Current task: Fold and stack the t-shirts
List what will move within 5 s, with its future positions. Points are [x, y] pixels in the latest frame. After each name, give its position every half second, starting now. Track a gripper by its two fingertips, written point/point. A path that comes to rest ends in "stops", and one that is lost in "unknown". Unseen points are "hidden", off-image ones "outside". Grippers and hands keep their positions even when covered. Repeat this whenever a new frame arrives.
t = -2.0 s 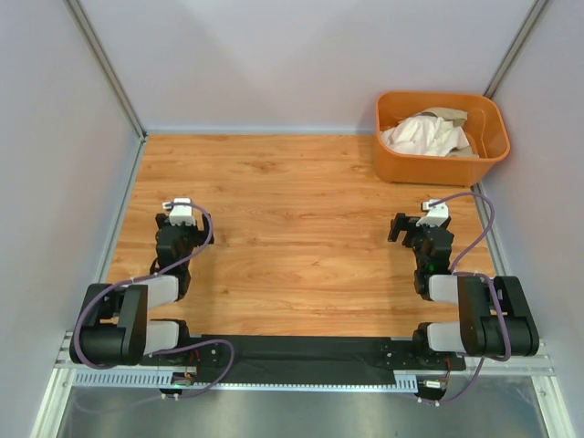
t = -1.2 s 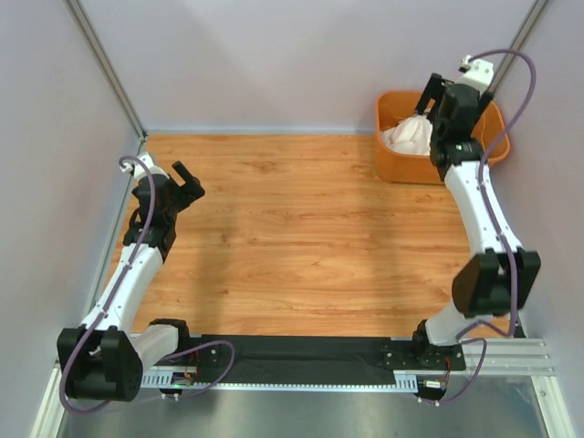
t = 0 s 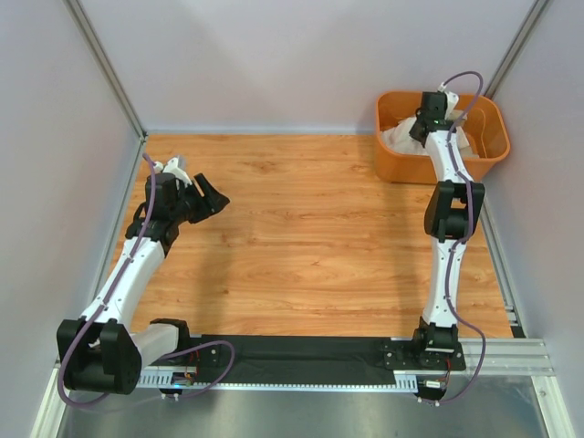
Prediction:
white t-shirt: [425, 138] [416, 136] [379, 180] [355, 212] [340, 234] [335, 236] [315, 234] [303, 238] [293, 245] [279, 248] [269, 247]
robot's left gripper: [213, 207]/[228, 200] [214, 207]/[228, 200] [208, 216]/[230, 207] [223, 217]/[246, 212] [261, 226]/[284, 222] [280, 209]/[295, 206] [263, 208]/[263, 208] [193, 220]/[193, 220] [156, 229]/[156, 229] [168, 173]/[198, 164] [201, 269]/[225, 260]
robot's right gripper: [421, 136]/[423, 137] [449, 87]/[449, 87] [423, 24]/[432, 26] [341, 227]/[372, 222] [386, 225]/[410, 233] [372, 215]/[396, 219] [393, 208]/[393, 208] [461, 198]/[461, 198] [470, 175]/[470, 175] [369, 147]/[387, 151] [347, 250]/[360, 249]

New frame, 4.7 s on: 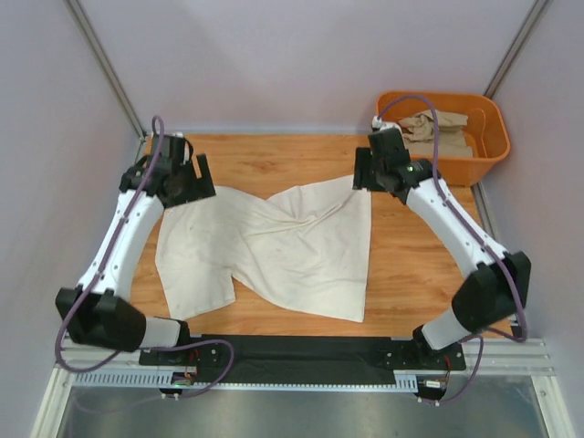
white t-shirt: [269, 247] [269, 247] [281, 234] [281, 229] [281, 225] [281, 225] [282, 225] [283, 224] [283, 224] [286, 223] [290, 215]
robot's left gripper: [183, 201]/[212, 193] [215, 268]/[235, 259] [242, 247]/[258, 237] [220, 263]/[239, 253] [214, 306]/[226, 296] [216, 298]/[225, 292] [223, 298]/[227, 295] [221, 272]/[221, 272] [219, 272]/[219, 272] [218, 273]/[218, 273] [201, 224]/[201, 224]
robot's right gripper: [358, 183]/[378, 184] [355, 279]/[357, 279] [352, 259]/[352, 259] [363, 234]/[380, 235] [371, 255]/[387, 257] [372, 259]/[388, 261] [373, 258]/[389, 262] [378, 271]/[386, 275] [376, 283]/[385, 289] [371, 281]/[375, 284] [372, 245]/[372, 245]

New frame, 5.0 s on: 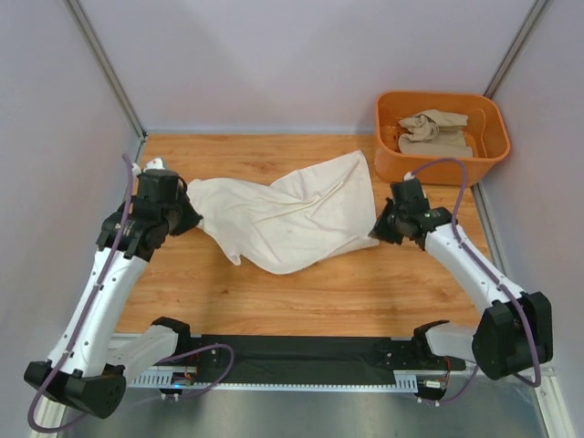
white t-shirt: [290, 213] [254, 154] [218, 160] [234, 221] [277, 241] [294, 231] [294, 229] [293, 234] stops
robot's left gripper: [198, 216]/[198, 216] [171, 66]/[171, 66] [27, 42]/[27, 42] [32, 49]/[32, 49] [219, 132]/[219, 132] [239, 117]/[239, 117] [236, 136]/[236, 136] [226, 162]/[226, 162] [217, 193]/[217, 193] [215, 205]/[215, 205] [215, 210]/[215, 210]
robot's right gripper: [371, 235]/[371, 235] [372, 96]/[372, 96] [459, 82]/[459, 82] [434, 110]/[434, 110] [387, 185]/[387, 185] [403, 181]/[403, 181] [413, 176]/[413, 176] [409, 195]/[409, 195] [409, 209]/[409, 209] [411, 214]/[411, 214] [412, 220]/[412, 220]

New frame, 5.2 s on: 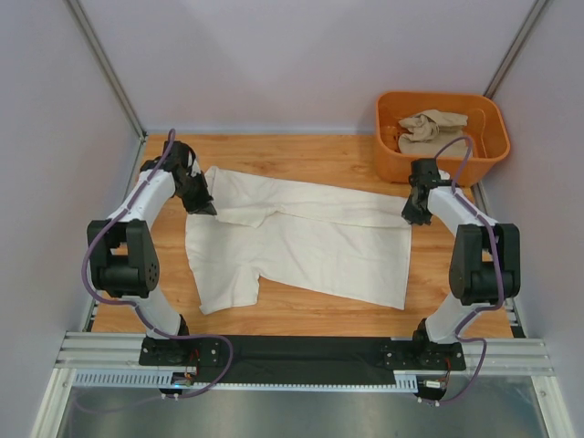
white t-shirt: [293, 237] [293, 237] [295, 230] [295, 231] [294, 236] [294, 237] [294, 237] [294, 237] [293, 249] [293, 262] [293, 262]
robot's left gripper: [215, 213]/[215, 213] [217, 182]/[217, 182] [230, 138]/[230, 138] [231, 143]/[231, 143] [225, 175]/[225, 175] [222, 184]/[222, 184] [196, 219]/[209, 213] [211, 253]/[219, 248] [203, 291]/[208, 284] [189, 221]/[206, 206] [201, 203]/[211, 195]
robot's right gripper: [412, 223]/[412, 223] [413, 208]/[413, 208] [420, 177]/[420, 177] [421, 183]/[421, 183] [419, 213]/[419, 213] [416, 225]/[416, 225] [380, 221]/[401, 226] [302, 247]/[322, 244] [296, 282]/[316, 274] [313, 245]/[335, 243] [333, 243]/[351, 245]

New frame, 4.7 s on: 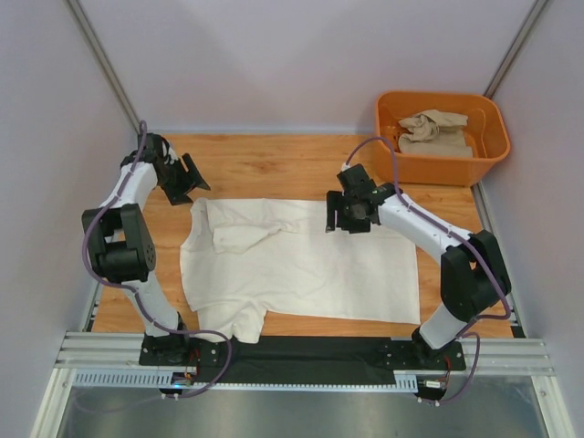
robot's left gripper: [193, 200]/[209, 188] [202, 205]/[212, 197] [205, 211]/[213, 204] [208, 199]/[208, 199] [207, 194]/[207, 194] [201, 188]/[201, 188] [198, 192]/[198, 192] [182, 203]/[196, 191] [211, 249]/[227, 236] [215, 244]/[224, 237] [219, 237]/[219, 237]
robot's right gripper: [327, 231]/[349, 231] [333, 251]/[348, 253] [334, 250]/[341, 251] [336, 256]/[340, 257] [337, 259]/[340, 259] [337, 258]/[340, 259] [337, 258]/[339, 258] [347, 239]/[355, 241] [401, 226]/[414, 237] [403, 230]/[412, 239] [404, 234]/[410, 239]

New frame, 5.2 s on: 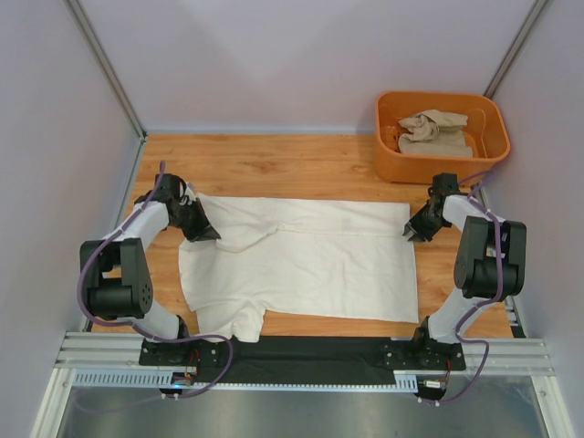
white t-shirt: [292, 261] [292, 261] [290, 257] [289, 253] [287, 250] [291, 257] stops
robot's left gripper: [219, 237]/[219, 237] [218, 231]/[218, 231] [217, 217]/[217, 217] [217, 169]/[217, 169] [222, 151]/[222, 151] [215, 192]/[215, 192] [214, 213]/[214, 213] [207, 219]/[207, 219] [209, 224]/[209, 224] stops
robot's right gripper: [405, 235]/[409, 239] [408, 233]/[409, 234] [406, 230]/[406, 230] [406, 205]/[406, 205] [404, 198]/[404, 198] [404, 201]/[404, 201] [404, 210]/[404, 210] [407, 217]/[407, 217] [403, 221]/[408, 225] [399, 219]/[406, 226] [402, 225]/[409, 231]

